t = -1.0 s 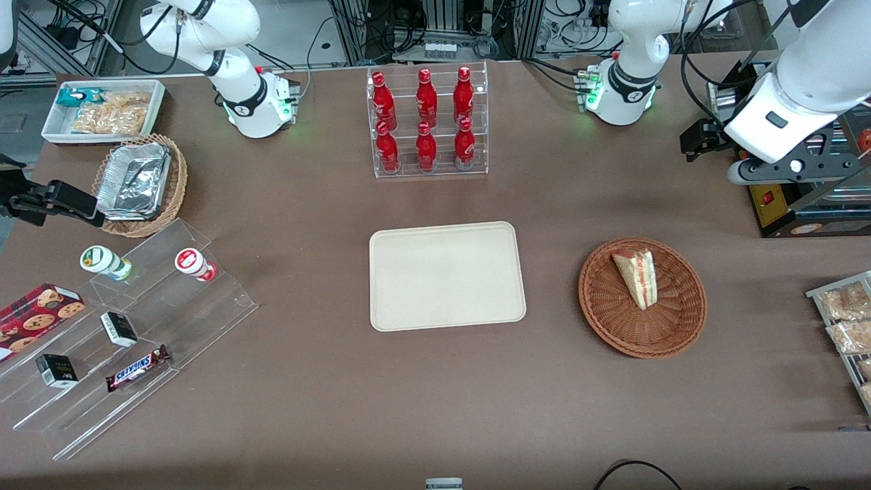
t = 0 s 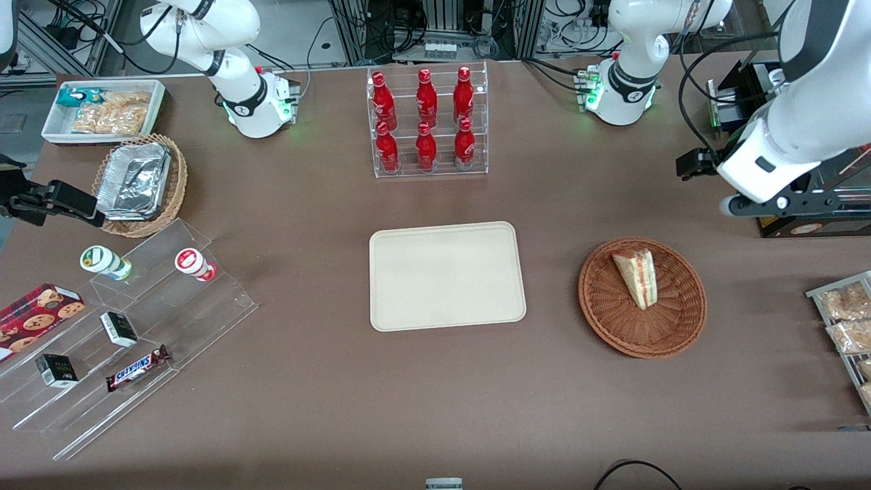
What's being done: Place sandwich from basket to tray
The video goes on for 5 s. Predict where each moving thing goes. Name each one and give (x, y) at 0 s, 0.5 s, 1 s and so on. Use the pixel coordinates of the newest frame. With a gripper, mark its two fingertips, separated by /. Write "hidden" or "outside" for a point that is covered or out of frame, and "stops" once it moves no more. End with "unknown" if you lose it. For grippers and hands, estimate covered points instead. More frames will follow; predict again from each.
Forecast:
triangular sandwich: (636, 278) (636, 278) (636, 278) (636, 278) (636, 278) (636, 278) (630, 281) (622, 285) (531, 289) (460, 291) (441, 290)
gripper: (686, 175)/(743, 171) (674, 217)/(724, 213) (667, 242)/(711, 230) (647, 265)/(683, 246) (633, 274)/(663, 252) (627, 276)/(653, 257) (624, 272)/(630, 267) (627, 272)/(632, 269) (525, 268)/(531, 267) (459, 277)/(465, 277) (432, 276)/(441, 275)

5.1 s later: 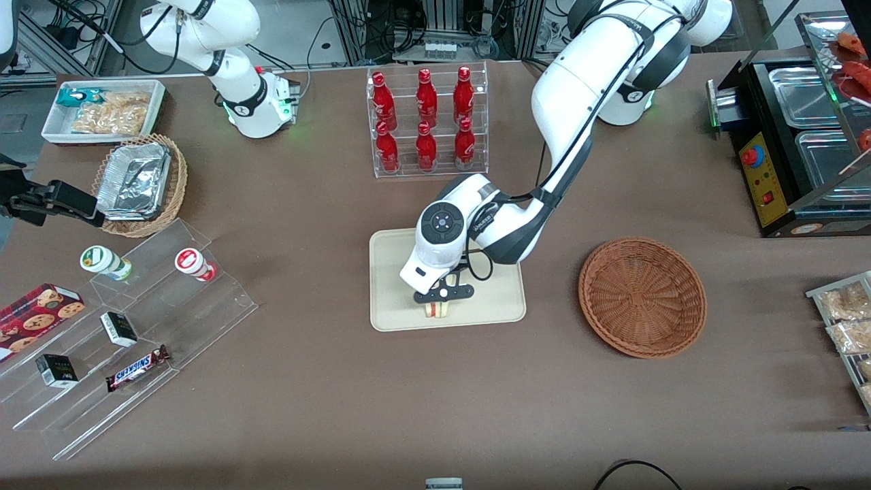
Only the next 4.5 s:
gripper: (430, 276)/(443, 274) (422, 285)/(459, 280) (448, 287)/(490, 279) (534, 249)/(582, 238) (639, 199)/(695, 194) (670, 161)/(728, 158) (674, 152)/(733, 148) (675, 150)/(734, 147) (674, 150)/(733, 146) (682, 150)/(742, 148)

